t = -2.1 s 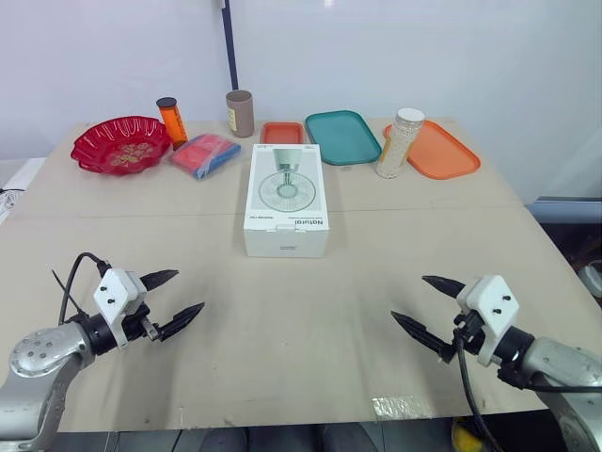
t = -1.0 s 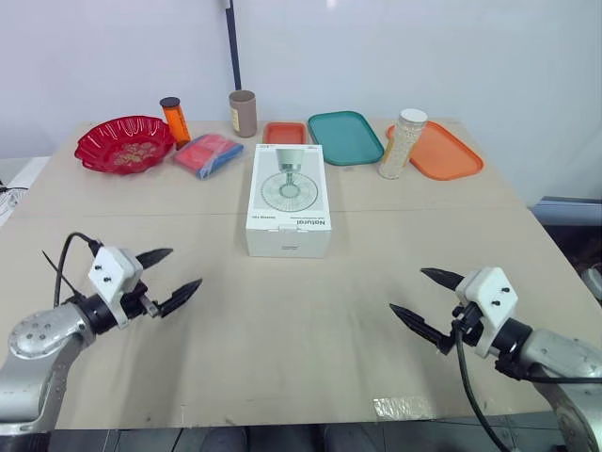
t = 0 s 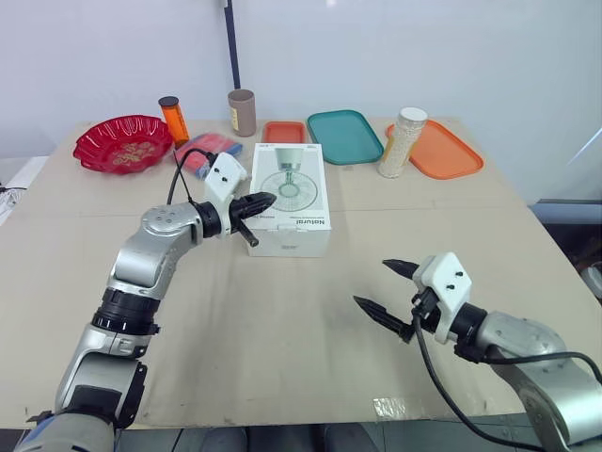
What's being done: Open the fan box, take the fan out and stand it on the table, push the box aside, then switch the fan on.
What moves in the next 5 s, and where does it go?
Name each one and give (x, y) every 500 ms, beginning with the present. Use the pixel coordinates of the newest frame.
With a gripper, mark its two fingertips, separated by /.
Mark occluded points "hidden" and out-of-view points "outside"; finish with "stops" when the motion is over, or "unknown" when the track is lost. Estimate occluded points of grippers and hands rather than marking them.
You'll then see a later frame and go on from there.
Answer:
left gripper: (276, 196)/(276, 199) (258, 197)/(258, 199) (257, 206)/(257, 209) (259, 171)/(259, 175) (250, 40)/(250, 44) (256, 98)/(256, 101) (270, 182)/(270, 186) (274, 195)/(274, 198) (277, 195)/(277, 198) stops
right gripper: (382, 262)/(353, 297) (376, 263)/(348, 298) (369, 265)/(342, 302) (362, 265)/(338, 302) (357, 265)/(332, 302) (357, 265)/(331, 301) (358, 269)/(329, 304) (356, 261)/(326, 295) (342, 222)/(312, 257) (328, 197)/(298, 230) (320, 200)/(290, 232)

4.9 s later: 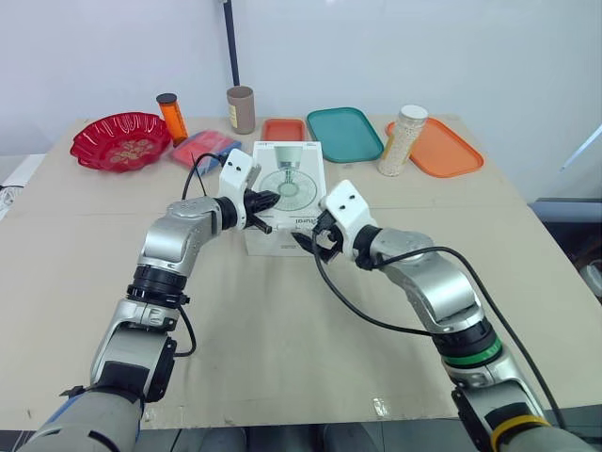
white fan box: (287, 200) (287, 200) (287, 200) (287, 200) (289, 200) (287, 202) (288, 209) stops
left gripper: (279, 195)/(279, 198) (282, 195)/(282, 198) (285, 195)/(285, 198) (285, 196)/(285, 199) (284, 196)/(284, 199) (282, 196)/(282, 199) (281, 197)/(281, 199) (281, 197)/(281, 200) (281, 197)/(281, 200) (281, 197)/(281, 200) (238, 167)/(238, 170)
right gripper: (321, 201)/(291, 233) (317, 199)/(286, 229) (315, 195)/(285, 226) (320, 194)/(290, 224) (329, 208)/(302, 243) (318, 235)/(296, 276) (317, 254)/(297, 293) (318, 268)/(300, 304) (328, 251)/(303, 277) (324, 253)/(297, 279) (317, 244)/(292, 272)

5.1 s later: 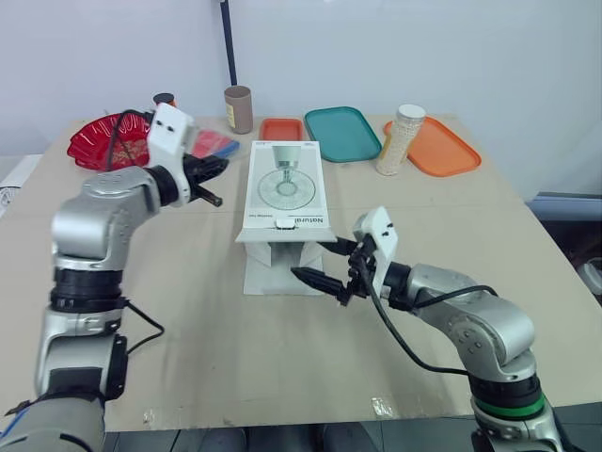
left gripper: (228, 160)/(228, 163) (249, 174)/(249, 177) (270, 188)/(270, 190) (283, 198)/(283, 201) (284, 203)/(284, 206) (287, 203)/(287, 206) (293, 202)/(293, 205) (297, 202)/(297, 204) (295, 201)/(295, 204) (291, 196)/(291, 198) (285, 186)/(285, 188)
right gripper: (316, 241)/(291, 269) (316, 229)/(288, 253) (315, 216)/(286, 237) (309, 212)/(279, 235) (292, 232)/(273, 251) (285, 251)/(284, 254) (309, 245)/(307, 248) (339, 239)/(338, 242) (341, 228)/(339, 230) (328, 213)/(327, 215) (326, 198)/(325, 201)

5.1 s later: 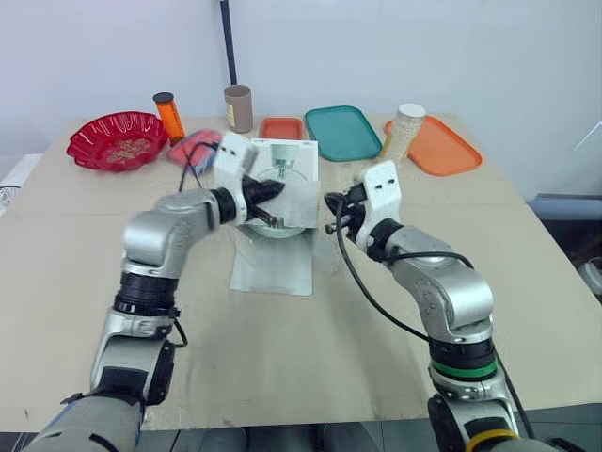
left gripper: (284, 184)/(284, 186) (232, 184)/(232, 186) (248, 206)/(248, 209) (270, 233)/(270, 236) (249, 241)/(249, 244) (236, 241)/(236, 244) (225, 239)/(225, 242) (220, 230)/(220, 232) (229, 222)/(229, 224) (217, 230)/(217, 233) (212, 256)/(212, 259)
right gripper: (325, 195)/(325, 198) (297, 203)/(296, 206) (291, 205)/(290, 208) (290, 206)/(289, 209) (290, 206)/(289, 209) (290, 206)/(289, 209) (290, 206)/(289, 209) (290, 206)/(289, 209) (289, 206)/(288, 209) (285, 206)/(284, 209) (281, 207)/(281, 209)

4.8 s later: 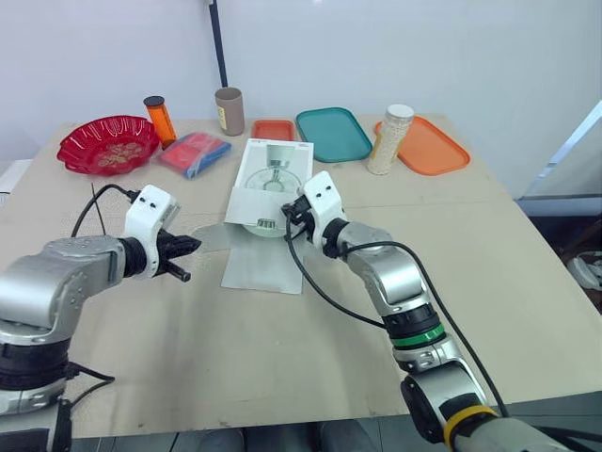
mint green desk fan: (271, 200) (270, 200) (270, 200) (270, 200) (270, 200) (270, 200) (270, 200) (267, 203) (262, 217) (260, 221) (260, 223)
left gripper: (200, 241)/(200, 244) (229, 278)/(229, 281) (247, 254)/(248, 258) (257, 234)/(256, 243) (262, 227)/(260, 238) (269, 222)/(265, 235) (270, 222)/(266, 234) (263, 230)/(262, 237) (258, 250)/(256, 258) (254, 258)/(252, 265) (248, 253)/(245, 264)
right gripper: (282, 206)/(281, 209) (280, 207)/(279, 210) (279, 208)/(278, 211) (277, 209)/(277, 212) (277, 209)/(277, 212) (277, 209)/(276, 212) (276, 210)/(275, 213) (273, 211)/(272, 214) stops

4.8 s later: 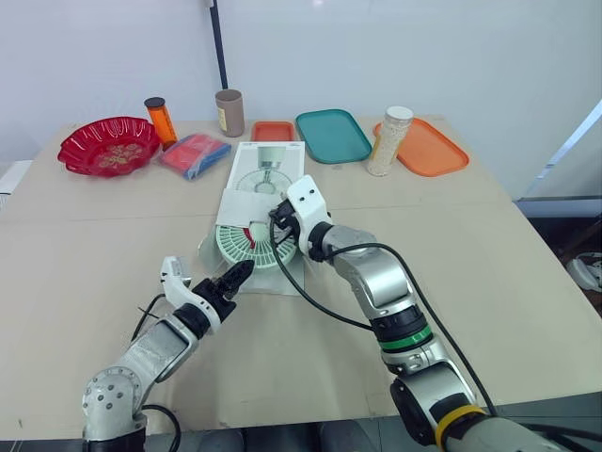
mint green desk fan: (260, 223) (260, 223) (260, 223) (260, 225) (258, 234) (252, 253) (245, 270) (238, 284) stops
left gripper: (253, 261)/(250, 271) (240, 240)/(236, 253) (242, 229)/(239, 242) (237, 231)/(235, 240) (232, 243)/(230, 252) (224, 265)/(222, 273) (216, 287)/(213, 295) (208, 306)/(205, 314) (207, 304)/(203, 315) (193, 295)/(189, 310) (161, 282)/(170, 298)

